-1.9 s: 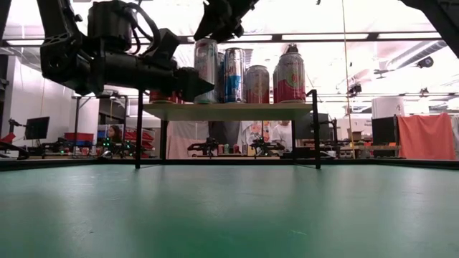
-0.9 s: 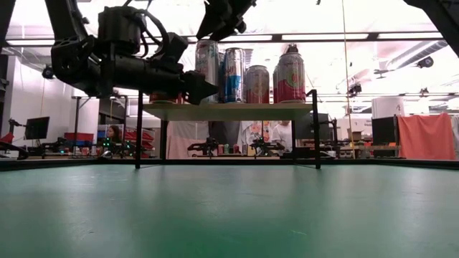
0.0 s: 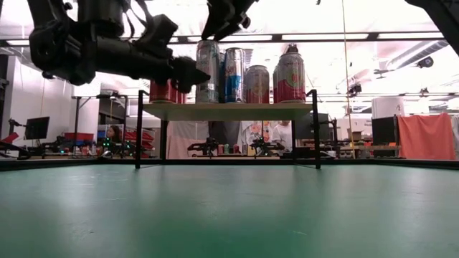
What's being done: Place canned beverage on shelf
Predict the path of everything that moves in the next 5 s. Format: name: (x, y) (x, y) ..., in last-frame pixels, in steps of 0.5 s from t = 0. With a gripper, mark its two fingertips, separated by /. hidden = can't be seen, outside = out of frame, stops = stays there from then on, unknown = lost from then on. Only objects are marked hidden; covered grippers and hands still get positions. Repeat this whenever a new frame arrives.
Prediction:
robot's left gripper: (194, 72)/(206, 77) (180, 23)/(190, 24) (157, 2)/(158, 1) (145, 0)/(145, 0) (146, 2)/(147, 2) (146, 3)/(147, 3) (146, 3)/(147, 3) (145, 7)/(145, 7) stops
robot's right gripper: (203, 42)/(213, 44) (198, 22)/(210, 29) (199, 23)/(204, 26) (201, 43)/(201, 43) (204, 46)/(204, 46) (204, 47)/(204, 47) (204, 47)/(204, 47) (203, 36)/(203, 36) (209, 37)/(209, 37) (227, 53)/(227, 53) (244, 55)/(244, 55)

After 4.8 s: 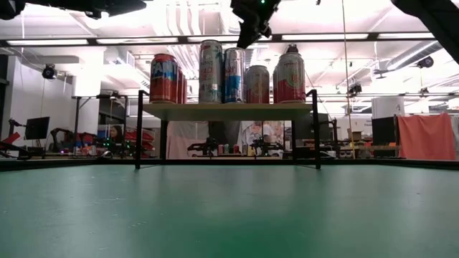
robot's right gripper: (237, 55)/(237, 55) (255, 61)/(255, 61) (256, 66)/(256, 66) (258, 70)/(258, 70) (256, 68)/(256, 68) (257, 65)/(257, 65) (257, 63)/(257, 63) (252, 63)/(252, 63) (253, 73)/(253, 73) (254, 72)/(254, 72) (256, 64)/(256, 64)

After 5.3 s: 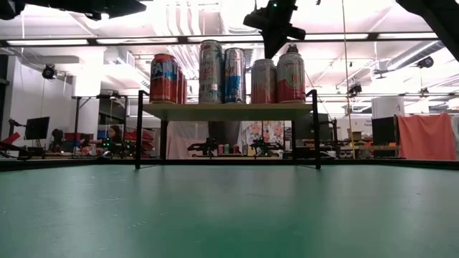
robot's left gripper: (144, 9)/(144, 9) (144, 9)/(144, 9) (144, 9)/(144, 9) (144, 9)/(144, 9) (144, 9)/(144, 9) (144, 9)/(144, 9) (144, 9)/(144, 9) (144, 9)/(144, 9) (144, 9)/(144, 9) outside outside
robot's right gripper: (266, 63)/(266, 63) (267, 63)/(267, 63) (265, 61)/(265, 61) (262, 61)/(262, 61) (260, 61)/(260, 61) (258, 60)/(258, 60) (259, 59)/(259, 59) (259, 57)/(259, 57) (255, 46)/(256, 46) outside outside

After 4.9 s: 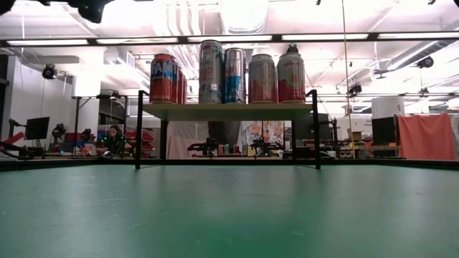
robot's left gripper: outside outside outside (108, 1)/outside (108, 17)/(108, 16) (108, 42)/(107, 42) (107, 50)/(106, 50) (117, 49)/(117, 49) (119, 73)/(119, 73) (120, 78)/(120, 78) (120, 78)/(120, 78)
robot's right gripper: outside outside outside outside (320, 4)/(320, 4) (342, 23)/(342, 23) (358, 42)/(358, 42) (357, 47)/(357, 48) (353, 77)/(353, 77) stops

